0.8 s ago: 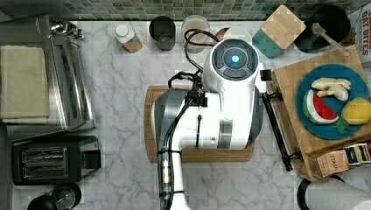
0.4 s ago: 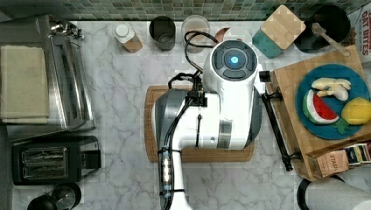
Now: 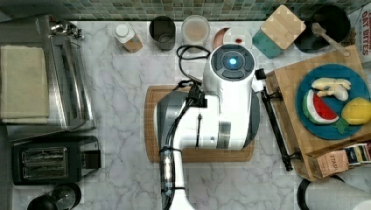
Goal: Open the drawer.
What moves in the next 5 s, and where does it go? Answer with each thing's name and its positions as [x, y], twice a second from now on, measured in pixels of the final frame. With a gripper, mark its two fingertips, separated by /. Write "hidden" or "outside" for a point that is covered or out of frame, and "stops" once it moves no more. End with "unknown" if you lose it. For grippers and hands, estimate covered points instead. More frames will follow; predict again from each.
gripper: [229, 110]/[204, 96] [240, 122]/[211, 122] [267, 115]/[238, 121] [285, 124]/[258, 129] [284, 118]/[259, 126] [282, 117]/[258, 125] [284, 118]/[260, 126] [282, 115]/[259, 122] [281, 118]/[258, 125] [278, 124]/[255, 129] [275, 124]/[252, 128]

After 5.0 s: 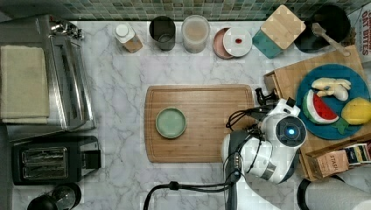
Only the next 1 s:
wooden drawer with black handle: [311, 115] [289, 123] [269, 131]
gripper: [275, 124]/[252, 128] [247, 130]/[224, 134] [221, 137]/[199, 144]

